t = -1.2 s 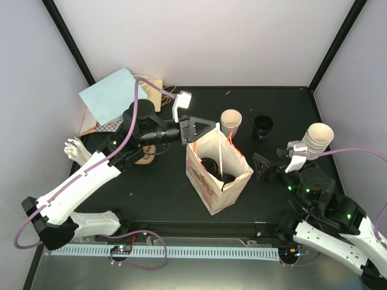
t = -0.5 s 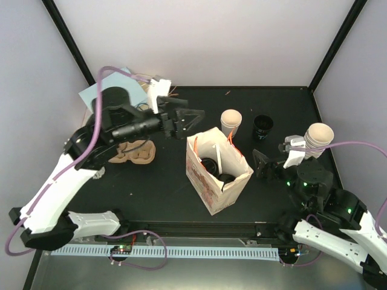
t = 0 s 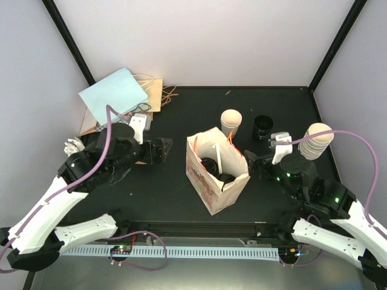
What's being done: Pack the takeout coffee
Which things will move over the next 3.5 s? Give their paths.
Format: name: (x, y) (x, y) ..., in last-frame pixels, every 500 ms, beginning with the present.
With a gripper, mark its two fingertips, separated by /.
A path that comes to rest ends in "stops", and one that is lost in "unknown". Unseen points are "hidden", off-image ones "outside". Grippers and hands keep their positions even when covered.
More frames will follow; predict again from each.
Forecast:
robot's left gripper: (147, 137)/(171, 141) (124, 140)/(147, 134) (125, 135)/(147, 132) (117, 136)/(140, 133) (117, 136)/(139, 135) (118, 131)/(140, 132) (122, 134)/(144, 136) (121, 131)/(143, 133)
robot's right gripper: (245, 152)/(271, 146) (262, 130)/(292, 132) (260, 132)/(285, 131) (262, 136)/(284, 134) (265, 137)/(285, 137) (266, 135)/(286, 134) (264, 131)/(287, 130) (265, 130)/(287, 129)

